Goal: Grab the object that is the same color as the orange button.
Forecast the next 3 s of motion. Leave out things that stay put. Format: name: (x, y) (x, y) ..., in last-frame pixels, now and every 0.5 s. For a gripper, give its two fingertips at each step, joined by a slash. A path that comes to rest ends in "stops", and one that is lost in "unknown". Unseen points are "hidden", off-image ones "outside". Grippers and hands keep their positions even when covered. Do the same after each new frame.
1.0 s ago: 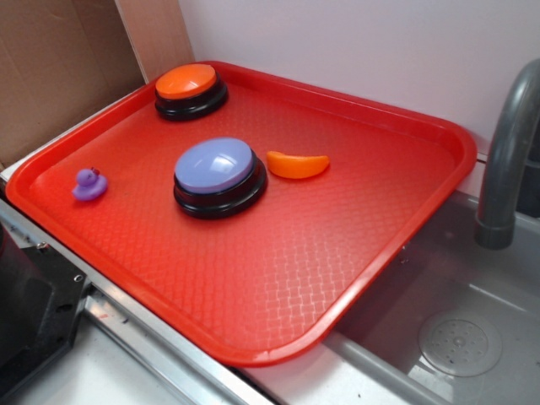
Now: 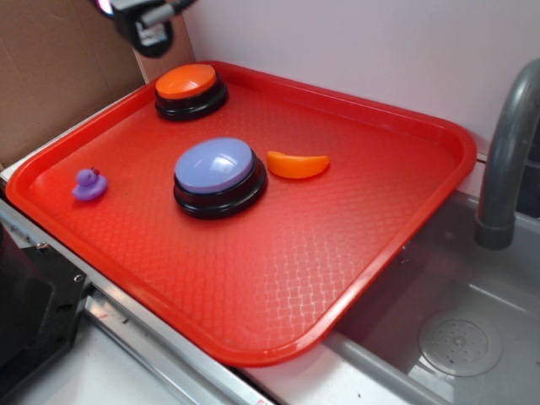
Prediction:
orange toy fruit slice: (297, 165) (297, 165) (297, 165) (297, 165) (297, 165) (292, 166) (272, 143)
robot's right gripper: (114, 12)/(146, 39) (222, 67)/(245, 101) (276, 118)/(294, 155) (298, 143)/(314, 180) (306, 160)/(316, 184) (308, 161)/(317, 180) (287, 142)/(295, 160)

